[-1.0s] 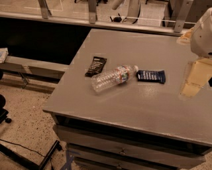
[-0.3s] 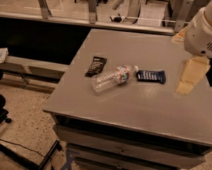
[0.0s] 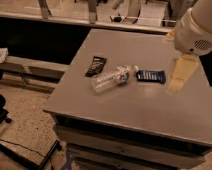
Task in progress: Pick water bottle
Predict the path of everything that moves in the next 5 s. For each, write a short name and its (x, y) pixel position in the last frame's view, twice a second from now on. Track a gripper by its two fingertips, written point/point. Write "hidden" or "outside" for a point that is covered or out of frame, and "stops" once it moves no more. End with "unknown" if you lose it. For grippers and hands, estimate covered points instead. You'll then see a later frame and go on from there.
robot gripper: (170, 93)/(164, 40) (159, 90)/(150, 41) (150, 88)/(139, 43) (143, 88)/(132, 44) (135, 88)/(125, 45) (133, 88)/(122, 48) (130, 88)/(118, 50) (128, 88)/(115, 52) (127, 89)/(115, 54) (127, 90)/(115, 56) (126, 90)/(115, 61)

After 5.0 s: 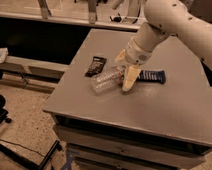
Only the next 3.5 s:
clear plastic water bottle: (114, 78) (114, 78) (115, 77) (117, 77) (120, 73) (124, 68) (129, 64) (134, 59)
robot gripper: (126, 90)/(115, 61) (122, 86)/(118, 67) (123, 84)/(119, 68) (125, 84)/(121, 67) (130, 82)/(126, 64) (137, 78)/(132, 58) (142, 74)/(137, 53) (148, 71)/(143, 48)

